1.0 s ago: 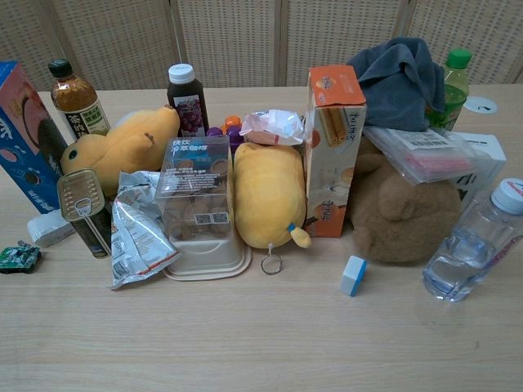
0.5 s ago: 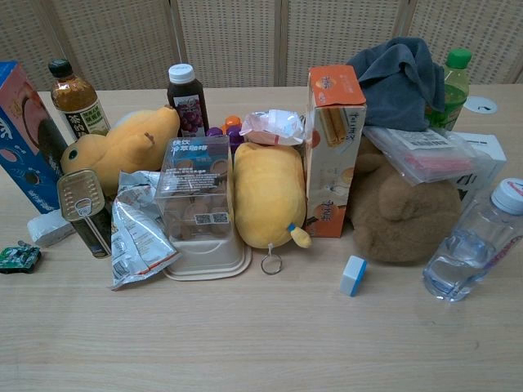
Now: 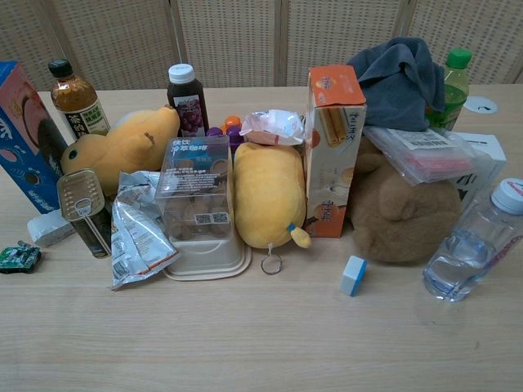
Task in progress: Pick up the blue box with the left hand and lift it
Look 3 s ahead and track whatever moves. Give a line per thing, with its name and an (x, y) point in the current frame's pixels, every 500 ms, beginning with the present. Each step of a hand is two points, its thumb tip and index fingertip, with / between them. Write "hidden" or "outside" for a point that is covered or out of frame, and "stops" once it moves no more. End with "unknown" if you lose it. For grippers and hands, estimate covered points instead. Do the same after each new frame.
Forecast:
blue cookie box: (29, 137) (29, 137) (29, 137) (26, 142) (19, 142) (39, 83) (98, 2)
yellow plush duck: (122, 150) (122, 150) (122, 150) (122, 150) (124, 148) (136, 134) (141, 118)
dark grape juice bottle: (190, 113) (190, 113) (190, 113) (190, 113) (193, 112) (207, 108) (218, 105)
left robot hand: outside outside (35, 88)/(37, 75) (49, 93)/(38, 81) (48, 104)/(21, 86) outside outside

